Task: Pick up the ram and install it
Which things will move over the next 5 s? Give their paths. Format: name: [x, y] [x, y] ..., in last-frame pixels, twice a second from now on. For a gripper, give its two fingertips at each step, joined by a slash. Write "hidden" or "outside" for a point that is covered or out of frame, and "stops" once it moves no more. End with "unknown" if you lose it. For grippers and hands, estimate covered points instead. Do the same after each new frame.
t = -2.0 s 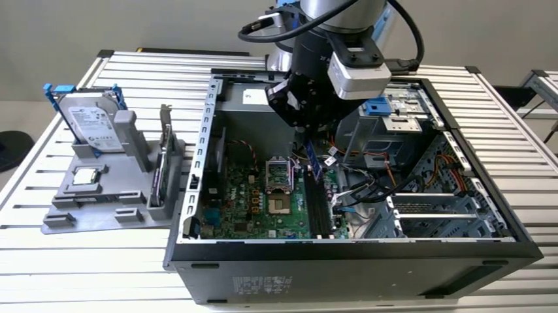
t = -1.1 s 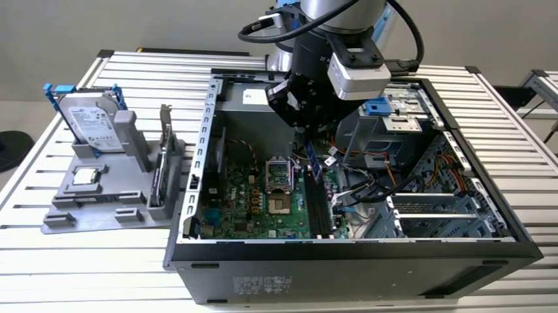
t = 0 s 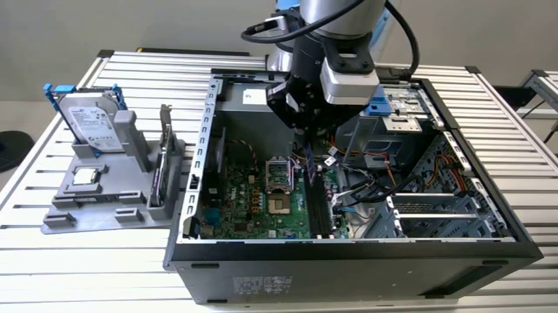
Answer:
blue RAM stick: [310, 162] [312, 163] [315, 164] [319, 166] [323, 167] [325, 168] [325, 169] [325, 169] [325, 170] [326, 172] [327, 174]
gripper: [305, 143]/[305, 143] [307, 144]/[307, 144] [311, 145]/[311, 145] [315, 146]/[315, 146] [318, 147]/[318, 147] [319, 147]/[319, 147] [319, 147]/[319, 147] [319, 148]/[319, 148] [319, 149]/[319, 149] [320, 151]/[320, 151] [322, 154]/[322, 154]

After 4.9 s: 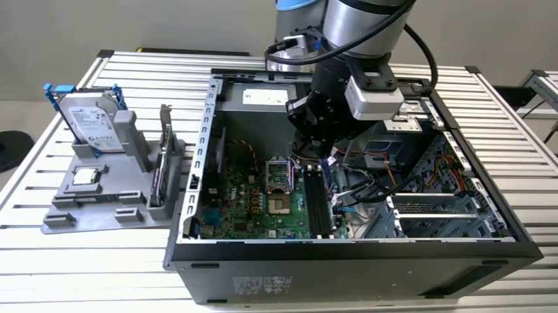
blue RAM stick: [327, 174] [329, 175] [331, 176] [333, 178] [334, 179] [335, 180] [336, 181] [336, 184] stops
gripper: [321, 154]/[321, 154] [324, 156]/[324, 156] [326, 158]/[326, 158] [328, 159]/[328, 159] [330, 160]/[330, 160] [330, 162]/[330, 162] [331, 164]/[331, 164] [332, 166]/[332, 166] stops

